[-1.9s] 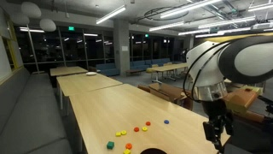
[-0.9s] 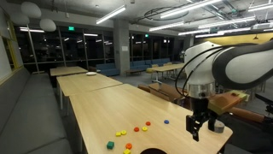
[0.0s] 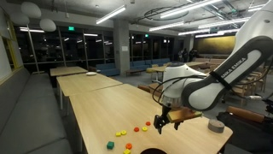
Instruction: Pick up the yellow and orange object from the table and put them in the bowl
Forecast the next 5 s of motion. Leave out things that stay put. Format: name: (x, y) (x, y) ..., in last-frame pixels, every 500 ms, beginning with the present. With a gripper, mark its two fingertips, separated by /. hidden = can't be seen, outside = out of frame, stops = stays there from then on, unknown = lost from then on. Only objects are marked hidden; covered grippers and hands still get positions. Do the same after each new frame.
orange ring: (129, 146) (129, 146) (129, 146) (129, 146) (129, 146) (129, 146) (129, 146) (129, 146) (132, 144) (136, 137) (148, 143)
gripper: (175, 128)/(160, 132) (162, 132)/(147, 135) (150, 136)/(136, 139) (143, 141)/(129, 143) (138, 142)/(124, 144) (136, 145)/(122, 147) (136, 144)/(123, 147) (133, 145)/(126, 146) (135, 143)/(129, 145) (139, 135)/(132, 136) (151, 141)/(144, 143)

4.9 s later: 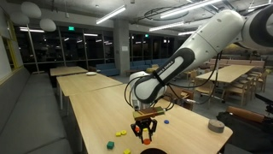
orange ring: (147, 142) (154, 152) hidden hidden hidden hidden hidden hidden hidden hidden hidden
gripper: (150, 140)/(143, 142) (158, 152)/(150, 152) outside (162, 152)/(147, 152) (160, 143)/(144, 143) (157, 131)/(143, 130) (153, 131)/(141, 130) (151, 131)/(140, 128) (151, 130)/(141, 127) (151, 131)/(140, 128) (149, 131)/(141, 129)

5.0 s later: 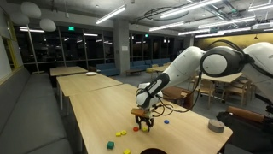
yellow ring: (145, 129) (144, 128) (144, 127) (150, 138) hidden hidden hidden hidden hidden hidden hidden
gripper: (149, 131)/(141, 129) (147, 130)/(142, 129) (147, 129)/(142, 128) (153, 138)/(146, 138) (164, 152)/(156, 152) outside outside (164, 142)/(147, 144) (153, 134)/(138, 135) (148, 132)/(135, 132) (144, 131)/(132, 130)

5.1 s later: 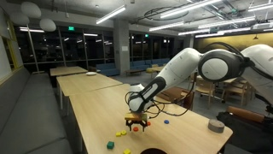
orange ring: (136, 129) (136, 129) (136, 129) (136, 129) (136, 129) (136, 129) (136, 129) (134, 128) (135, 128) (137, 130) (146, 138)
gripper: (143, 131)/(131, 130) (142, 130)/(131, 129) (143, 130)/(132, 129) (141, 132)/(129, 131) (141, 131)/(129, 130) (141, 130)/(130, 129) (141, 130)/(131, 130) (137, 130)/(132, 129) (137, 130)/(132, 129) (140, 130)/(134, 130) (150, 138)/(143, 139)

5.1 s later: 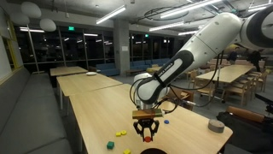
orange ring: (148, 139) (157, 149) hidden hidden hidden hidden hidden hidden hidden hidden hidden
gripper: (151, 140)/(144, 140) (163, 150)/(155, 151) outside outside outside (158, 143)/(141, 146) (147, 137)/(132, 138) (140, 134)/(127, 133) (135, 132)/(123, 130) (132, 132)/(120, 130) (131, 133)/(120, 131)

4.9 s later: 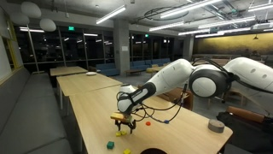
yellow ring: (124, 133) (124, 133) (123, 133) (122, 133) (124, 132) (130, 133) (143, 140) (155, 148) hidden hidden hidden
gripper: (131, 133)/(120, 130) (131, 133)/(120, 130) (127, 132)/(122, 131) (126, 133)/(121, 132) (126, 131)/(121, 130) (133, 130)/(127, 130) (146, 135)/(140, 136) (160, 144)/(153, 145) (166, 151)/(157, 152) (171, 148)/(154, 152) (173, 127)/(158, 132)

